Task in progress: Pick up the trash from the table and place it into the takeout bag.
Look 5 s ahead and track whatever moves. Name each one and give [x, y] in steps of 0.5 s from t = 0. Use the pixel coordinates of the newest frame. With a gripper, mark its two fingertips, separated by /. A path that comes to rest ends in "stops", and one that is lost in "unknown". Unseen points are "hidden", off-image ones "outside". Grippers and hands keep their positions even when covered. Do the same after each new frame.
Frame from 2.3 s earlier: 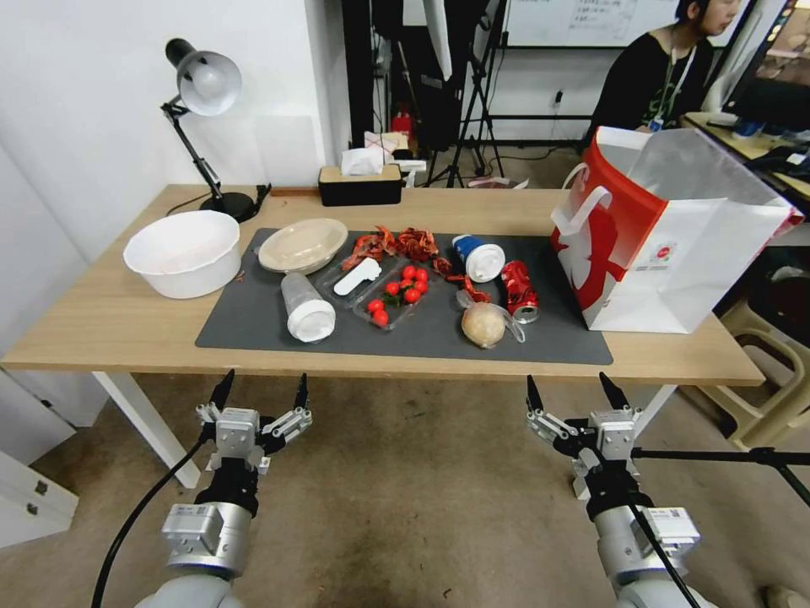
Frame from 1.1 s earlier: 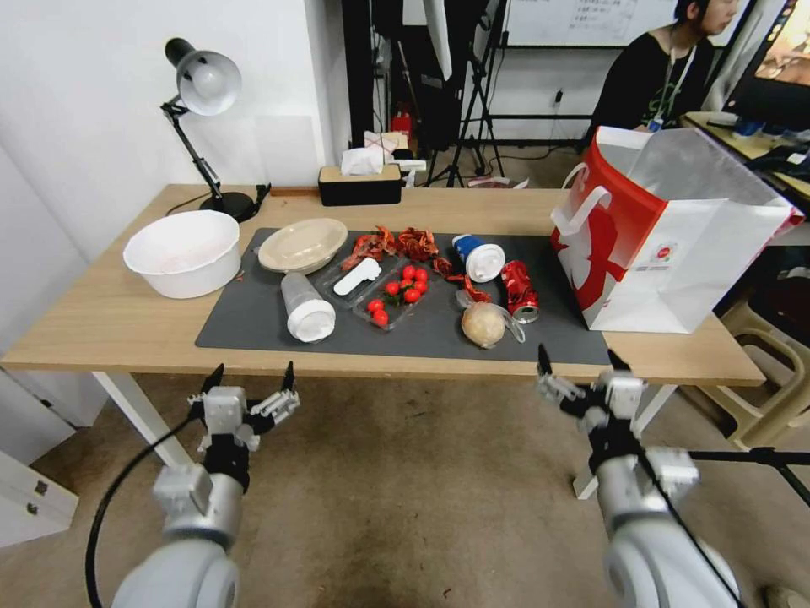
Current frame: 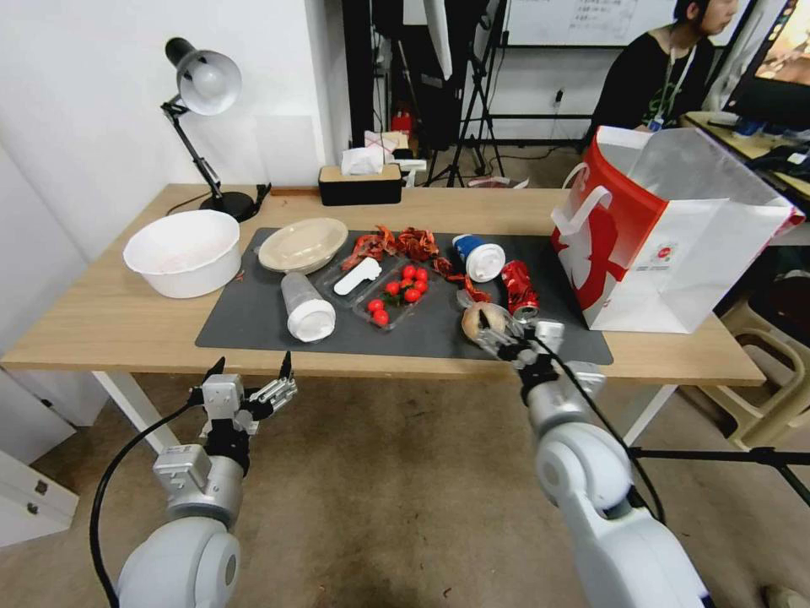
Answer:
plastic-wrapped bun: [483, 324] [483, 323] [486, 322] [506, 278] [560, 204] [632, 183] [704, 163] hidden hidden hidden hidden
robot's right gripper: [533, 316]/[482, 309] [504, 317]/[459, 312] [492, 322]/[474, 320] [482, 299]/[478, 298] [586, 159]/[582, 159] [721, 108]/[716, 106] [733, 160]/[707, 147] [753, 168]/[693, 140] [637, 179]/[576, 174] [595, 320]/[525, 328] [596, 373]/[529, 373]

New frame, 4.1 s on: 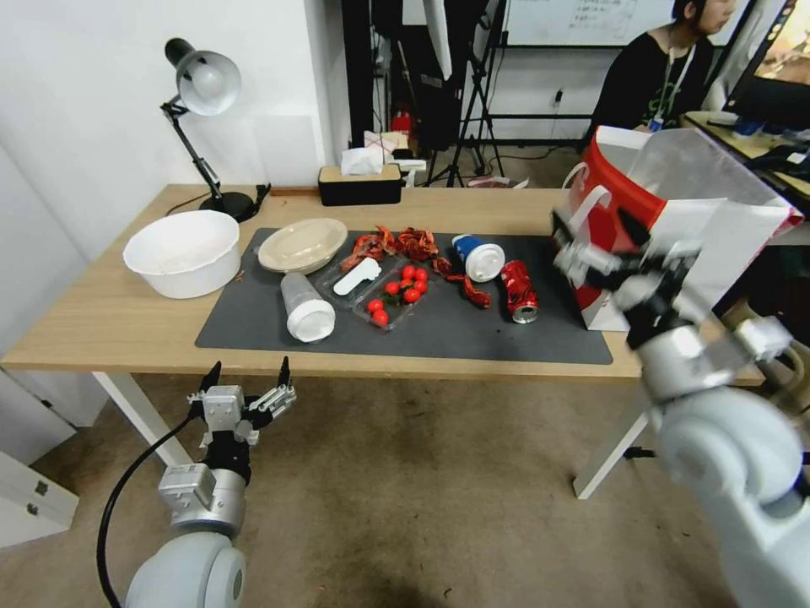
crushed red can: [519, 291] [519, 291] [519, 291] [519, 291] [519, 291] [519, 291] [542, 246] [570, 190] [598, 133] [690, 129] hidden
robot's right gripper: [624, 204]/[559, 207] [595, 338]/[525, 344] [595, 372]/[528, 372] [603, 336]/[539, 329] [582, 310]/[526, 301] [555, 303]/[506, 295] [543, 309]/[509, 302] [538, 309]/[510, 303] [547, 255]/[517, 250] [755, 137]/[717, 121] [760, 172]/[701, 146]

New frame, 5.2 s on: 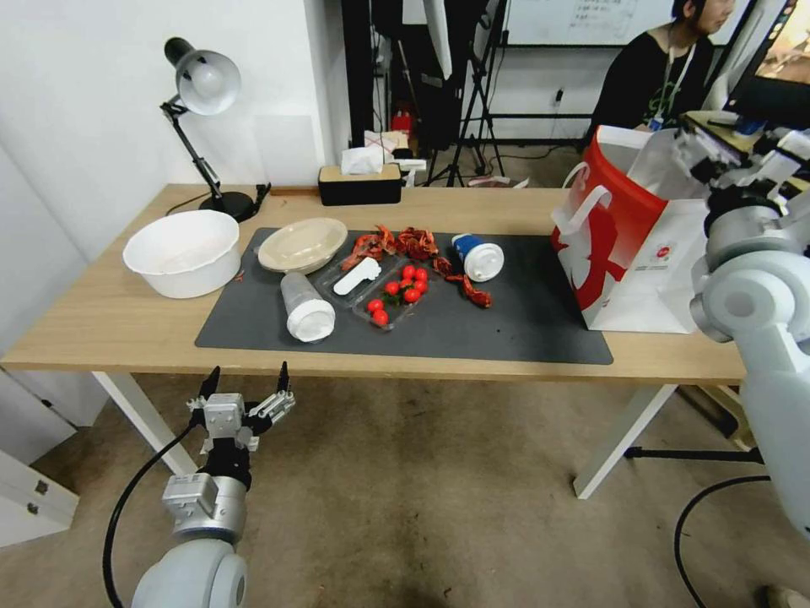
blue paper cup with lid: [477, 256] [477, 256] [477, 256] [477, 256] [477, 256] [477, 256] [477, 256] [477, 256] [477, 255] [475, 253] [506, 165]
robot's right gripper: [752, 143]/[694, 110] [632, 199]/[566, 199] [606, 276]/[537, 283] [591, 362]/[524, 362] [590, 373]/[525, 371] [584, 284]/[527, 278] [538, 257]/[490, 251] [517, 258]/[473, 251] [507, 258]/[464, 251] [498, 257]/[469, 252] [518, 182]/[486, 176]

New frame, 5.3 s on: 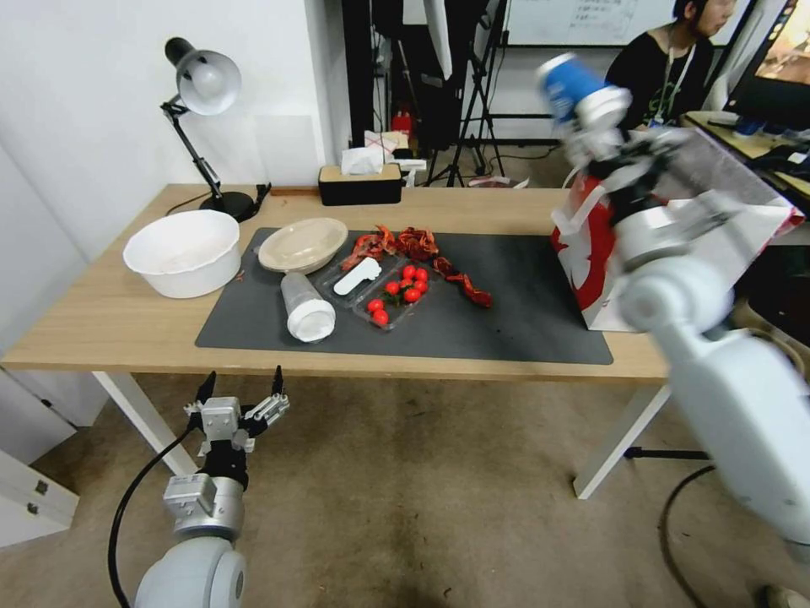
blue paper cup with lid: [583, 94] [714, 115] hidden hidden hidden hidden hidden hidden hidden hidden hidden
robot's left gripper: [217, 373]/[280, 367] [221, 373]/[284, 368] [214, 372]/[279, 367] [215, 372]/[280, 368] [216, 373]/[280, 368] [216, 375]/[279, 370] [215, 374]/[278, 369] [221, 366]/[284, 362] [279, 336]/[334, 326] [285, 321]/[337, 309] [287, 316]/[337, 305]
robot's right gripper: [641, 99]/[600, 92] [759, 128]/[706, 116] [760, 145]/[685, 129] [729, 91]/[667, 68] [603, 203]/[541, 210] [598, 296]/[532, 302] [599, 361]/[535, 362] [597, 369]/[533, 370] [597, 365]/[533, 366] stops

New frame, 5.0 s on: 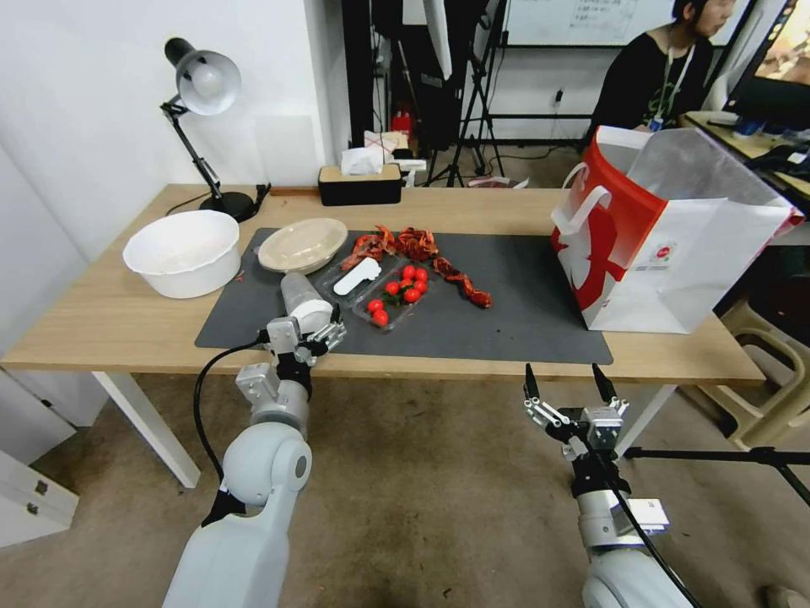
clear plastic cup with white lid: [305, 308] [305, 308] [300, 305] [299, 300] [325, 250] [425, 213] [521, 176] [607, 142] [651, 125] hidden hidden
robot's left gripper: [287, 316]/[337, 305] [286, 315]/[337, 305] [285, 314]/[330, 305] [288, 311]/[325, 305] [311, 257]/[351, 265] [411, 217]/[449, 236] [501, 178]/[540, 199] [589, 145]/[634, 166] [642, 127]/[692, 146] [657, 139]/[707, 159] [640, 142]/[705, 170]

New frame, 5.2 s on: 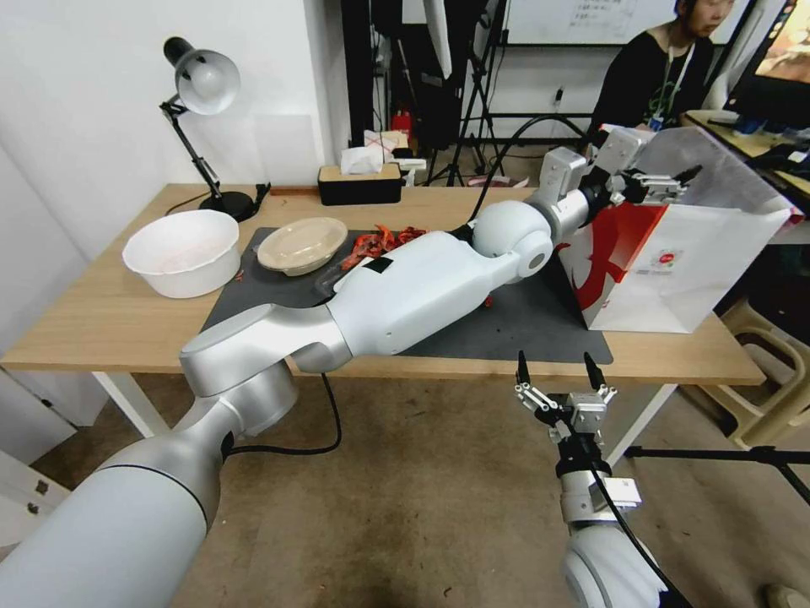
robot's left gripper: [637, 139]/[704, 166] [549, 139]/[608, 158] [420, 178]/[468, 190] [335, 219]/[384, 230] [272, 271]/[324, 278] [226, 307]/[282, 311] [219, 315]/[277, 319] [210, 332]/[269, 335] [199, 357]/[259, 358] [226, 318]/[284, 329] [246, 276]/[295, 304]
robot's right gripper: [586, 353]/[523, 351] [585, 352]/[522, 351] [581, 352]/[518, 352] [580, 354]/[518, 354] [577, 358]/[516, 357] stops

